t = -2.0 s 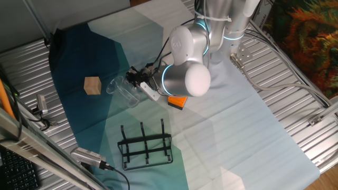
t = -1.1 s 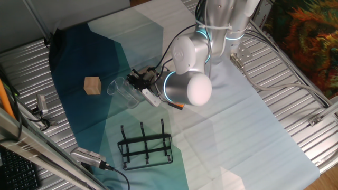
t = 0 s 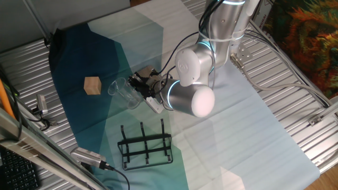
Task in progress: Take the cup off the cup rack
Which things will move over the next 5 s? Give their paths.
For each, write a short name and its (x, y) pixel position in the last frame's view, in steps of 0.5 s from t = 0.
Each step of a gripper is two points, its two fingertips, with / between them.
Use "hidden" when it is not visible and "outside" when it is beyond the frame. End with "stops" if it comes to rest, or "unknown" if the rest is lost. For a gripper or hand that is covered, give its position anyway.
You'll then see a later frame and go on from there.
clear glass cup: (124, 92) (124, 93) (124, 93) (124, 93) (120, 90) (114, 86) stops
gripper: (130, 83)/(128, 81) (130, 84)/(128, 83) (130, 84)/(128, 82) (130, 84)/(128, 82) (130, 85)/(128, 82) (130, 85)/(128, 82) (130, 85)/(127, 82) (128, 86)/(125, 83) (125, 88)/(122, 85) (124, 88)/(124, 88) (125, 94)/(125, 94)

